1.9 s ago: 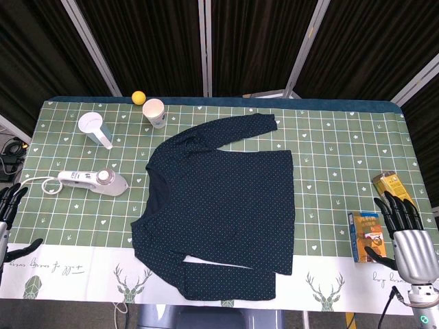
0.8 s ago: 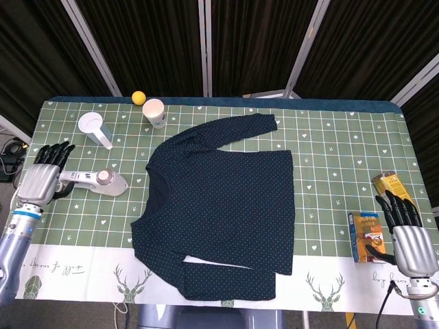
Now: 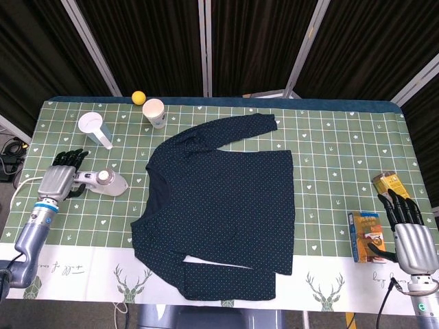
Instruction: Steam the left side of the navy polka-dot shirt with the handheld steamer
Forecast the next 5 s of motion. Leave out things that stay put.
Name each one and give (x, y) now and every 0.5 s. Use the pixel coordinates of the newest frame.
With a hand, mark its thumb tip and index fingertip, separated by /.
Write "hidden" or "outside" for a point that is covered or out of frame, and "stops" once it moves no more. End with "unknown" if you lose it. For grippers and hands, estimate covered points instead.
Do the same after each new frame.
white handheld steamer: (98, 182) (98, 182) (98, 182) (96, 179) (100, 181) (128, 190) (167, 204) (179, 209) (184, 218) (189, 230) (181, 228)
left robot hand: (84, 184)/(88, 152) (85, 183)/(89, 150) (87, 182)/(93, 152) (86, 179)/(89, 169) (90, 182)/(93, 171) (115, 189)/(120, 178) (153, 200)/(161, 191) (167, 203)/(175, 196) (173, 212)/(181, 204) (178, 222)/(187, 215) (170, 221)/(179, 213)
right robot hand: (368, 243)/(379, 195) (368, 243)/(379, 194) (369, 242)/(379, 194) (368, 243)/(379, 194) (367, 244)/(377, 195) (368, 243)/(378, 195) (371, 242)/(382, 193) (373, 241)/(385, 193) stops

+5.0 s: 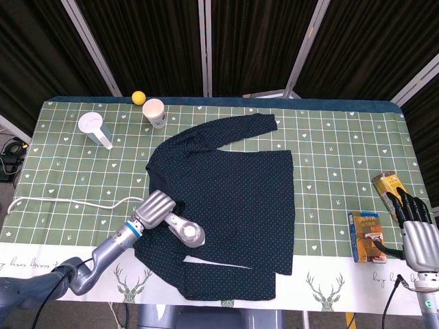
white handheld steamer: (181, 228) (174, 223) (177, 228) (185, 233) (184, 231) (174, 225) (172, 229) (180, 235) (177, 234) (165, 225) (154, 202)
left robot hand: (170, 221)/(179, 213) (163, 216)/(171, 209) (167, 220)/(176, 213) (174, 225)/(183, 218) (173, 224)/(182, 216) (163, 218)/(171, 211) (161, 223)/(171, 215) (169, 229)/(179, 222) (166, 227)/(175, 220) (153, 219)/(163, 212) (139, 199)/(147, 188)

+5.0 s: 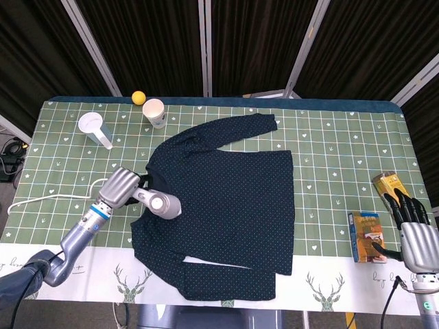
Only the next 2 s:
white handheld steamer: (154, 202) (109, 181) (102, 189) stops
left robot hand: (139, 199)/(147, 188) (97, 183)/(103, 171) (98, 193)/(99, 147) (87, 197)/(87, 150) (54, 223)/(40, 172)

